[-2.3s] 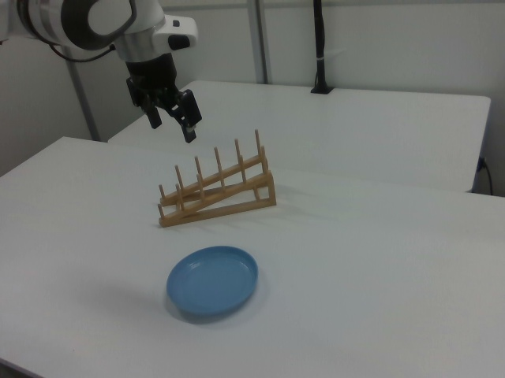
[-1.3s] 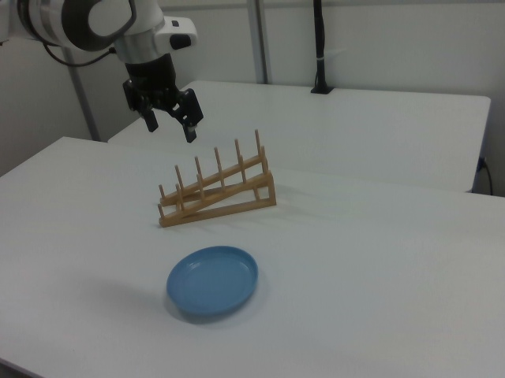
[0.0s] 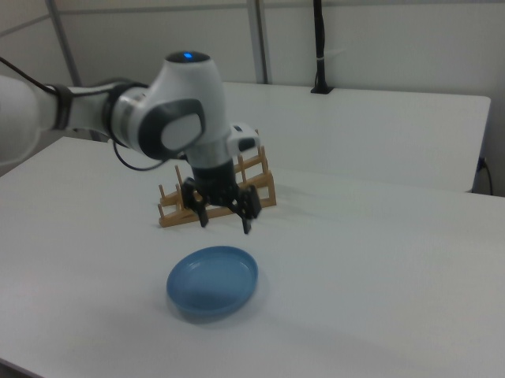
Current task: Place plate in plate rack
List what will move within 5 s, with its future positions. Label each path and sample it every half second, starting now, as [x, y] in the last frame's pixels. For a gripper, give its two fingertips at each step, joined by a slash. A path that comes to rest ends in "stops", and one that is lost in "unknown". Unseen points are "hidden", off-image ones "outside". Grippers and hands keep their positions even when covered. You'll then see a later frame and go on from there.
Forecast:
blue plate: [212, 281] [212, 281] [212, 281] [214, 278] [217, 271] [221, 265] [223, 261] stops
gripper: [247, 231]/[208, 225] [273, 265]/[234, 257] [274, 280]/[237, 272] [263, 291]/[245, 286] [259, 271]/[254, 269] [235, 173]/[234, 173] [230, 172]/[227, 172] [261, 237]/[237, 231] [274, 271]/[244, 262] [264, 279]/[253, 275] [261, 276]/[256, 274]

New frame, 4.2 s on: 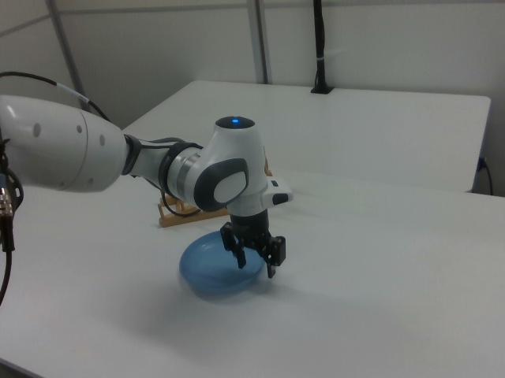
blue plate: [223, 261] [222, 261] [221, 260] [221, 259] [224, 253] [223, 228] [215, 188] [182, 141] [169, 132] [167, 146] [166, 159]
gripper: [273, 275]/[244, 267] [262, 279]/[255, 276] [261, 276]/[256, 274] [261, 268]/[257, 267] [262, 258]/[258, 257] [262, 240]/[260, 240] [246, 171]/[244, 171] [191, 104]/[189, 105] [160, 115]/[159, 116] [160, 125]/[159, 127] [163, 140]/[162, 141]

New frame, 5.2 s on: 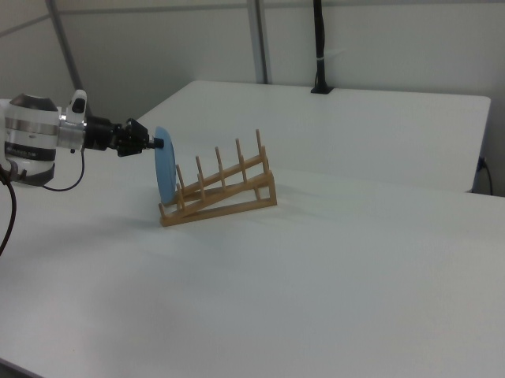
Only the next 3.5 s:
blue plate: [165, 165] [168, 173] [170, 177] stops
gripper: [162, 144]/[162, 145] [165, 151]/[165, 152] [173, 142]/[165, 158] [159, 129]/[148, 141] [132, 144]/[115, 140] [137, 148]/[121, 130] [169, 144]/[141, 130] [183, 144]/[149, 135]

